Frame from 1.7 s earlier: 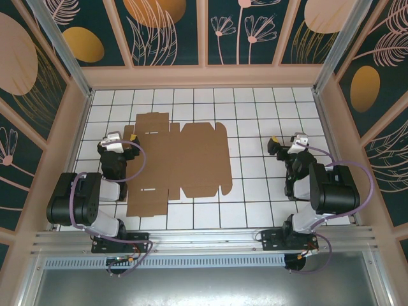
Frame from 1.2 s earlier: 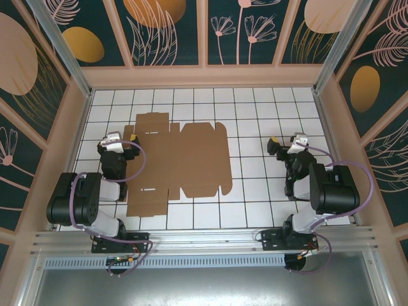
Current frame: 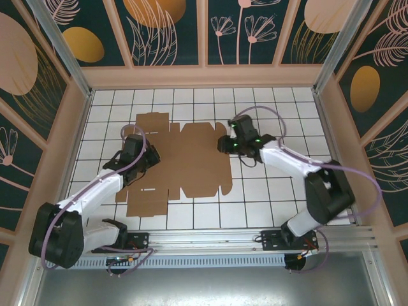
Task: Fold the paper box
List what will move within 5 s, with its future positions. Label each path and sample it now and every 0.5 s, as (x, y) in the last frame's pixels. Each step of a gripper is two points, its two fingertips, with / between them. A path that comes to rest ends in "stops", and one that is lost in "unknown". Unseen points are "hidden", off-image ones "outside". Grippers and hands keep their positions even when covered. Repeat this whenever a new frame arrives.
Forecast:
brown cardboard box blank: (173, 162) (177, 157) (182, 152) (194, 151) (196, 152) (195, 152) (193, 156) (192, 159) (196, 156) (201, 154) (203, 154)
robot's left gripper: (155, 154)/(155, 154) (157, 162)/(157, 162) (171, 146)/(171, 146) (189, 134)/(190, 134) (181, 137)/(186, 135) (182, 139)/(188, 138) (194, 143)/(199, 142) (189, 137)/(193, 135) (176, 163)/(181, 161) (182, 146)/(187, 144) (162, 144)/(167, 142)
robot's right gripper: (220, 144)/(227, 145) (212, 149)/(213, 149) (226, 158)/(226, 158) (212, 174)/(218, 175) (226, 163)/(236, 164) (209, 184)/(218, 184) (198, 180)/(207, 181) (212, 136)/(226, 137) (210, 143)/(222, 144) (217, 166)/(230, 167) (238, 142)/(257, 147)

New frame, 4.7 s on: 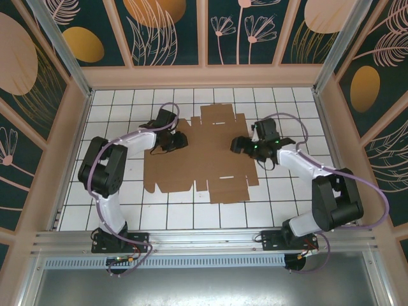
robot's left gripper: (179, 146)/(185, 144) (148, 148)/(154, 145) (151, 151)/(155, 149) (148, 150)/(152, 147) (147, 150)/(151, 147) (149, 151)/(153, 149) (153, 146)/(158, 143) (167, 153)/(173, 150) (168, 152)/(174, 150) (170, 149)/(175, 148) (170, 149)/(175, 147)
robot's right gripper: (233, 148)/(250, 153) (237, 148)/(257, 152) (234, 148)/(253, 152) (238, 138)/(251, 147) (238, 139)/(241, 151) (242, 139)/(243, 143) (242, 147)/(242, 147) (247, 149)/(247, 150) (248, 151)/(253, 152) (246, 147)/(250, 152) (245, 146)/(250, 152)

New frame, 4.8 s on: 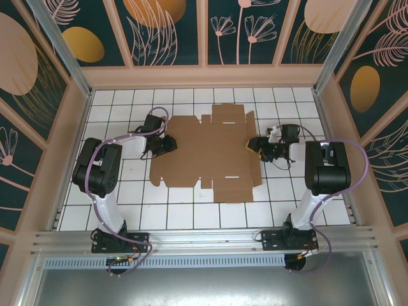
brown cardboard box blank: (207, 152) (206, 152) (203, 154) (203, 155) (203, 157) (200, 157) (201, 155) (208, 149) (216, 144) stops
robot's left gripper: (170, 149)/(175, 147) (170, 148)/(174, 147) (169, 147)/(172, 145) (161, 149)/(168, 146) (144, 154)/(153, 148) (145, 153)/(152, 149) (146, 152)/(152, 149) (155, 151)/(161, 148) (177, 144)/(184, 142) (208, 138)/(212, 137) (216, 141)/(218, 140)
robot's right gripper: (246, 146)/(251, 152) (242, 145)/(249, 152) (243, 150)/(247, 156) (245, 153)/(252, 159) (245, 153)/(252, 159) (234, 152)/(240, 159) (235, 155)/(239, 160) (247, 145)/(248, 146) (253, 138)/(254, 138) (252, 140)/(254, 141) (253, 141)/(254, 142)

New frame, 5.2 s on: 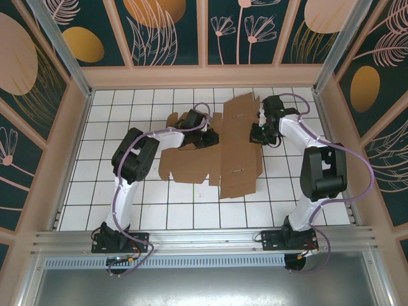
brown cardboard box blank: (217, 145) (212, 145) (209, 143) (208, 145) (207, 147) (208, 148) (210, 149) (210, 150) (208, 153) (206, 155) (201, 154)
robot's left gripper: (217, 142)/(219, 142) (217, 142)/(218, 142) (193, 139)/(196, 138) (185, 149)/(187, 148) (189, 152)/(191, 151) (190, 152)/(191, 151) (190, 154)/(192, 153) (181, 156)/(182, 155) (175, 157)/(176, 157) stops
robot's right gripper: (252, 142)/(253, 142) (242, 135)/(246, 135) (239, 129)/(243, 128) (238, 129)/(242, 127) (227, 130)/(231, 126) (222, 133)/(226, 126) (223, 131)/(227, 126) (242, 128)/(246, 127) (247, 150)/(254, 152) (252, 150)/(253, 150) (238, 146)/(239, 146)

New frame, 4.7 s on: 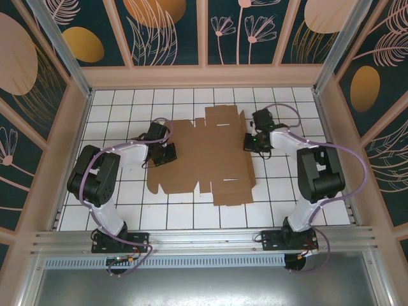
brown cardboard box blank: (204, 155) (200, 154) (203, 154) (200, 154) (198, 154) (197, 156) stops
robot's left gripper: (174, 157)/(174, 157) (174, 158)/(174, 157) (175, 158)/(176, 157) (173, 148)/(178, 146) (171, 148)/(176, 145) (173, 153)/(176, 150) (174, 164)/(177, 161) (176, 167)/(180, 164) (182, 151)/(186, 149) (189, 129)/(194, 127) (190, 135)/(193, 133)
robot's right gripper: (247, 148)/(248, 148) (239, 145)/(240, 145) (245, 145)/(248, 144) (238, 140)/(248, 139) (248, 151)/(258, 157) (252, 166)/(259, 175) (251, 160)/(255, 168) (245, 137)/(249, 142) (249, 135)/(251, 136) (248, 137)/(256, 140) (238, 141)/(242, 142)

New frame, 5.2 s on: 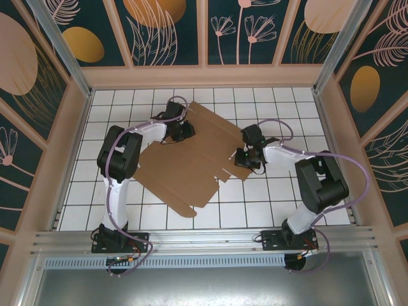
brown cardboard box blank: (194, 157) (200, 163) (203, 166) (203, 166) (203, 166) (203, 166) (203, 167) (202, 168) (199, 168) (196, 168) (195, 168)
robot's left gripper: (190, 135)/(193, 134) (186, 147)/(189, 145) (185, 136)/(192, 134) (196, 117)/(199, 116) (194, 119)/(196, 117) (190, 121)/(194, 119) (187, 126)/(190, 124) stops
robot's right gripper: (238, 163)/(241, 163) (242, 146)/(247, 148) (238, 123)/(252, 126) (240, 118)/(253, 122) (236, 108)/(249, 113) (233, 115)/(245, 119) (233, 117)/(246, 121) (228, 113)/(240, 117) (222, 115)/(234, 120) (219, 109)/(228, 117) (212, 111)/(220, 118)

